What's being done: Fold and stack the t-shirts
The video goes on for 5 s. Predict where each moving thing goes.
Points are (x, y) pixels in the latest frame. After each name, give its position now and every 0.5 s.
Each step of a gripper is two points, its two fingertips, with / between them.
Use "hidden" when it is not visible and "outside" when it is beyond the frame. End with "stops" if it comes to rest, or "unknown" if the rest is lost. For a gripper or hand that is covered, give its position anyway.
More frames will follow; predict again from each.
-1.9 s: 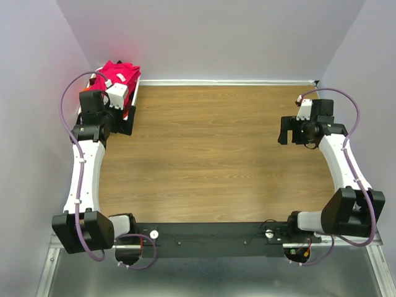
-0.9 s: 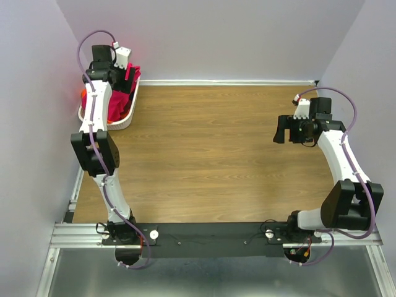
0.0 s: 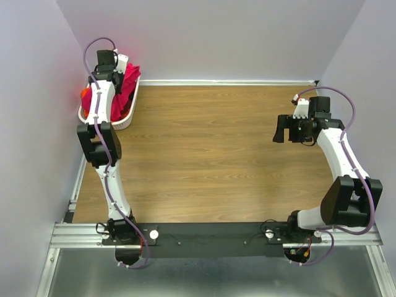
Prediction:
bright pink t-shirt: (115, 89) (112, 84) (134, 83) (157, 123) (180, 154) (184, 160) (184, 160) (186, 160) (216, 142) (224, 135) (224, 135)
robot's left gripper: (112, 91)/(112, 91) (97, 42)/(97, 42) outside outside (148, 87)/(165, 98) (148, 128)/(159, 144) (150, 147)/(158, 164) (159, 145)/(160, 163) (169, 153)/(167, 166) (202, 142)/(201, 157) (222, 153)/(222, 165)
robot's right gripper: (274, 140)/(292, 139) (274, 140)/(292, 139) (274, 139)/(292, 139) (273, 139)/(291, 139) (269, 140)/(285, 139) (240, 148)/(252, 143) (210, 166)/(220, 160) (215, 161)/(215, 161) (241, 130)/(241, 130) (248, 122)/(263, 115) (270, 157)/(280, 156)

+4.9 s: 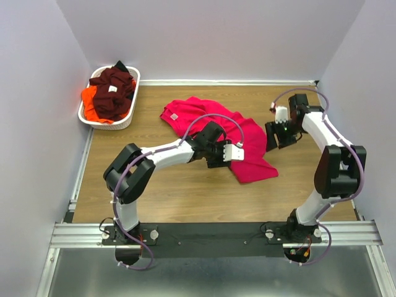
bright pink t-shirt: (224, 135) (224, 135) (224, 135) (224, 135) (226, 131) (230, 125) (234, 118) (219, 91) (215, 105) (231, 161) (233, 175)
robot's left gripper: (223, 153)/(222, 165) (221, 155)/(221, 166) (219, 155)/(219, 167) (218, 155)/(219, 167) (219, 154)/(220, 165) (211, 157)/(211, 157) (174, 91)/(174, 91) (117, 41)/(117, 41) (9, 64)/(9, 64) (109, 95)/(109, 95) (157, 113)/(157, 113)
robot's right gripper: (267, 150)/(279, 147) (275, 171)/(282, 170) (274, 174)/(279, 174) (276, 174)/(276, 174) (276, 174)/(276, 174) (278, 161)/(278, 161) (299, 105)/(299, 105) (339, 53)/(339, 53) outside (360, 61)/(360, 61) (296, 116)/(296, 116)

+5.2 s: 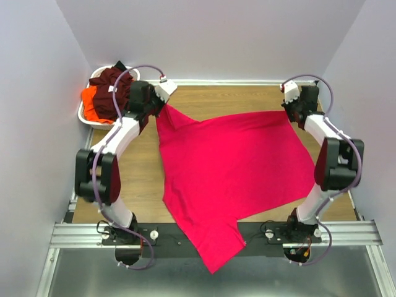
bright pink t-shirt: (230, 171) (228, 160) stops
robot's left gripper: (162, 103)/(162, 103) (168, 87)/(168, 87) (159, 92)/(170, 100) (153, 125)/(158, 127) (162, 119)/(166, 121) (172, 121)/(172, 121) (185, 125)/(185, 125) (161, 111)/(165, 113) (166, 124)/(173, 128) (173, 120)/(178, 123) (174, 121)/(174, 121)
robot's right gripper: (291, 112)/(291, 112) (286, 104)/(299, 99) (288, 104)/(307, 97) (277, 123)/(287, 119) (276, 131)/(285, 128) (276, 129)/(285, 126) (276, 129)/(285, 126) (276, 129)/(285, 126) (276, 131)/(285, 128) (276, 132)/(285, 129) (279, 135)/(286, 132)

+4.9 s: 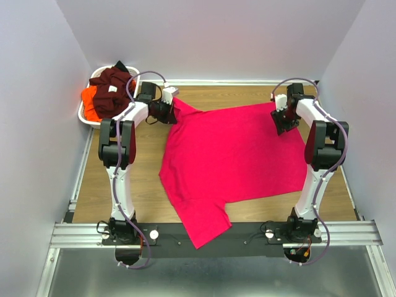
robot's left gripper: (176, 122)/(176, 122) (157, 117)/(158, 118) (150, 126)/(156, 128) (164, 130)/(169, 132) (167, 128)/(175, 131) (152, 120)/(161, 125) (176, 168)/(177, 172) (176, 184)/(176, 186) (168, 179)/(167, 183) (173, 134)/(176, 139) (171, 110)/(176, 115)
robot's right gripper: (278, 134)/(286, 131) (283, 136)/(289, 134) (283, 136)/(289, 134) (284, 136)/(290, 134) (285, 136)/(291, 134) (281, 131)/(292, 126) (286, 151)/(295, 146) (288, 169)/(297, 163) (290, 175)/(299, 168) (289, 172)/(295, 169) (292, 190)/(298, 186)

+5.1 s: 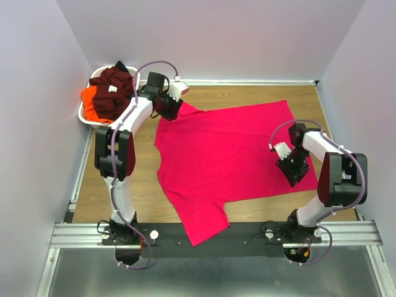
bright pink t-shirt: (228, 158) (228, 158) (224, 157) (219, 156) (215, 156) (216, 159) stops
robot's left gripper: (172, 114)/(177, 119) (172, 156)/(175, 162) (163, 165)/(167, 170) (150, 152)/(153, 157) (147, 151)/(151, 156) (145, 159)/(149, 165) (157, 96)/(165, 105) (159, 74)/(167, 79) (161, 77)/(170, 82) (158, 84)/(170, 86) (161, 94)/(170, 93)
robot's right gripper: (292, 186)/(297, 181) (291, 164)/(296, 161) (291, 177)/(296, 173) (285, 167)/(291, 163) (287, 184)/(292, 181) (293, 191)/(298, 187) (281, 135)/(295, 127) (280, 109)/(291, 107) (278, 111)/(286, 110) stops

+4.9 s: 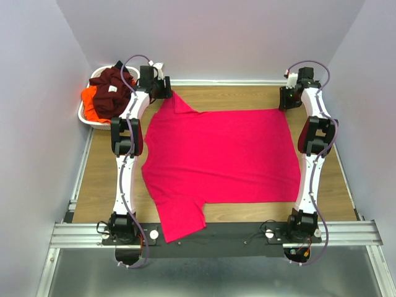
bright pink t-shirt: (217, 161) (217, 161) (217, 161) (217, 161) (217, 161) (216, 159) (216, 156) (216, 157) (217, 163) (217, 167) (217, 169)
robot's left gripper: (160, 94)/(171, 94) (163, 97)/(170, 96) (165, 97)/(169, 97) (168, 98)/(168, 98) (168, 98)/(168, 98) (168, 97)/(168, 97) (162, 83)/(162, 83) (154, 97)/(154, 97) (152, 116)/(152, 116) (154, 132)/(154, 132) (154, 143)/(154, 143)
robot's right gripper: (278, 110)/(285, 109) (278, 109)/(285, 109) (279, 109)/(285, 109) (277, 109)/(286, 108) (277, 109)/(282, 108) (279, 108)/(279, 108) (283, 100)/(283, 100) (285, 102)/(285, 102) (285, 108)/(285, 108) (285, 115)/(285, 115) (285, 124)/(285, 124)

